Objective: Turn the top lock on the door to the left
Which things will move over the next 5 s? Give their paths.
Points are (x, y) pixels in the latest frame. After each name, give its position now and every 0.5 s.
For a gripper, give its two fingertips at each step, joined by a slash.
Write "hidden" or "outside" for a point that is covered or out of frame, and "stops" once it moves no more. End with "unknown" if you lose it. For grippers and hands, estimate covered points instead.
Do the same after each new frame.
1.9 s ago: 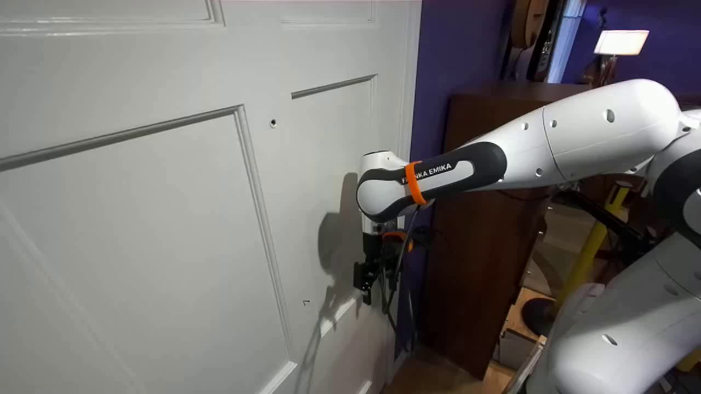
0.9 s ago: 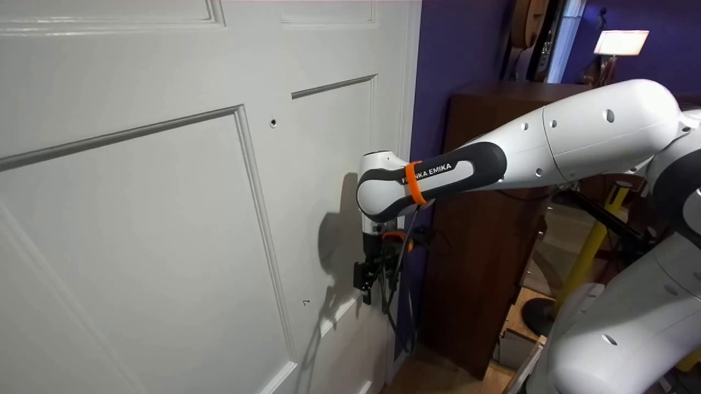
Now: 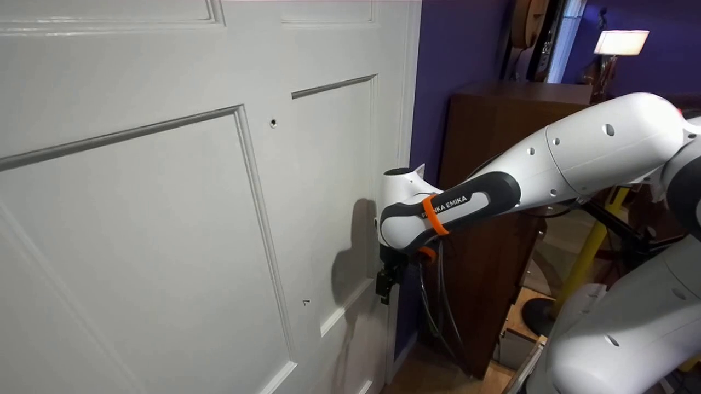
gripper: (398, 283)/(385, 301) (399, 281)/(387, 298) (399, 280)/(386, 298) (401, 269)/(392, 288) (414, 258)/(403, 274) (419, 259)/(407, 274) (420, 249)/(406, 260) (411, 245)/(397, 254) (402, 250)/(394, 256) (394, 249)/(387, 254) (391, 251)/(390, 252)

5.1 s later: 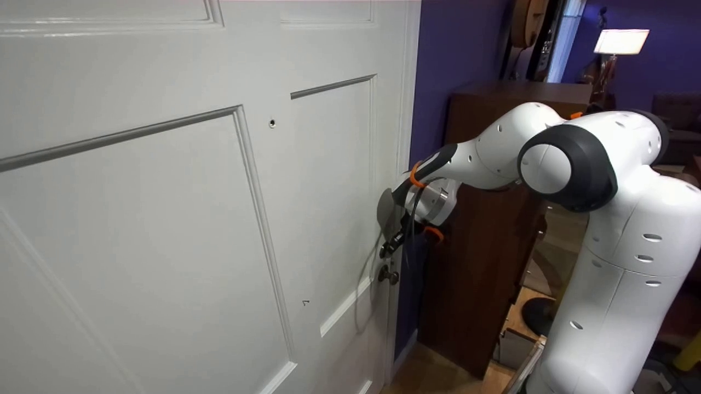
gripper: (391, 251)/(390, 252) (391, 250)/(389, 252) (390, 250)/(389, 252) (389, 250)/(388, 253) (389, 250)/(388, 253) (388, 251)/(388, 254) (388, 251)/(388, 254) (388, 251)/(387, 260) (387, 251)/(385, 272) (390, 242)/(385, 266) (399, 237)/(388, 258)

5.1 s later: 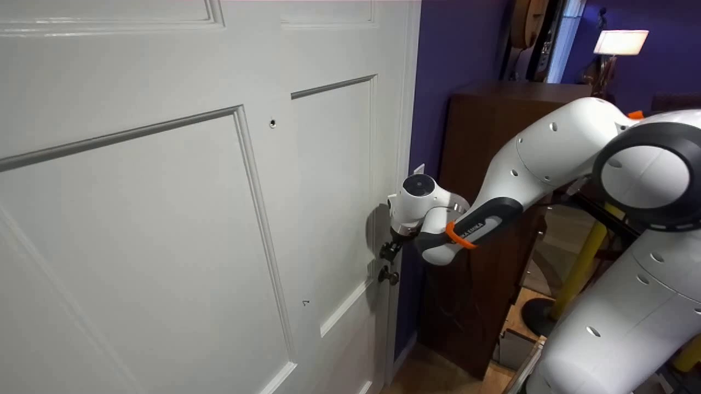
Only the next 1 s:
gripper: (401, 237)/(389, 257) (415, 227)/(400, 244) (430, 217)/(412, 232)

